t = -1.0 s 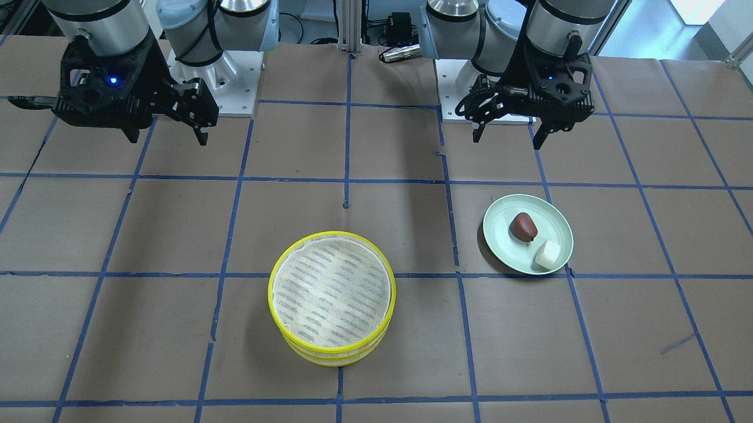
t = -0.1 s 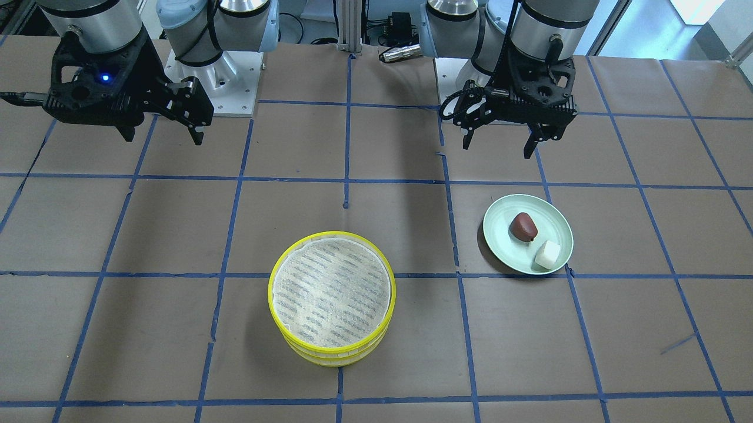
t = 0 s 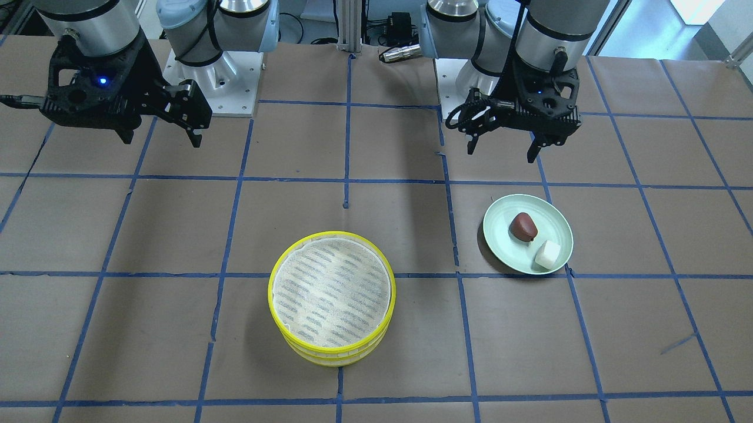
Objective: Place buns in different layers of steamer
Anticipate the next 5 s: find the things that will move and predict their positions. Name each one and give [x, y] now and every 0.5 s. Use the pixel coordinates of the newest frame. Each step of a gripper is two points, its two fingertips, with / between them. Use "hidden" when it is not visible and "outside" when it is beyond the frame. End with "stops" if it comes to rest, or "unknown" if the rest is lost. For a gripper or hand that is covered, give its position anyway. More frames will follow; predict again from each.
yellow-rimmed steamer layer: [332, 294] [332, 294] [332, 294] [330, 292] [327, 288] [254, 266] [171, 241] [111, 222] [109, 221] [163, 242] [253, 278]
white bun: [547, 254] hidden hidden hidden hidden [506, 267] [462, 269] [392, 276] [353, 290] hidden hidden
robot's left gripper: [527, 162]/[473, 154] [547, 189]/[503, 184] [565, 224]/[523, 223] [559, 255]/[520, 254] [546, 259]/[529, 258] [534, 262]/[532, 262] [465, 263]/[463, 263] [381, 271]/[380, 271] [365, 280]/[339, 280] [451, 292]/[401, 289] [549, 257]/[504, 255]
robot's right gripper: [196, 147]/[134, 143] [229, 235]/[170, 235] [286, 294]/[235, 293] [287, 300]/[249, 298] [267, 281]/[263, 281] [223, 258]/[219, 258] [87, 223]/[81, 222] [39, 211]/[33, 210] [39, 211]/[33, 211] [83, 224]/[77, 224] [210, 277]/[205, 276]

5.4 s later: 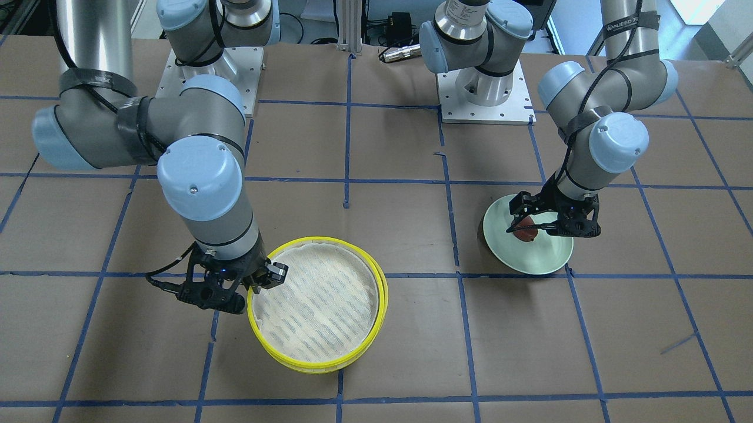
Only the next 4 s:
yellow-rimmed steamer layer: [318, 303] [322, 298] [326, 292] stops
brown bun: [524, 226] [529, 232] [535, 238] [509, 243] [434, 245] [382, 250] [342, 258] [346, 256] [351, 255]
robot's left gripper: [554, 230]/[514, 228] [541, 229]/[505, 227] [530, 235]/[515, 233] [530, 247]/[526, 246] [442, 245]/[438, 245] [359, 251]/[355, 251] [374, 258]/[340, 258] [436, 254]/[383, 249] [546, 193]/[489, 186]
robot's right gripper: [254, 286]/[250, 285] [269, 279]/[265, 278] [271, 274]/[266, 273] [273, 273]/[264, 271] [239, 265]/[192, 259] [187, 200]/[127, 194] [200, 179]/[138, 174] [202, 176]/[141, 171] [196, 175]/[134, 170]

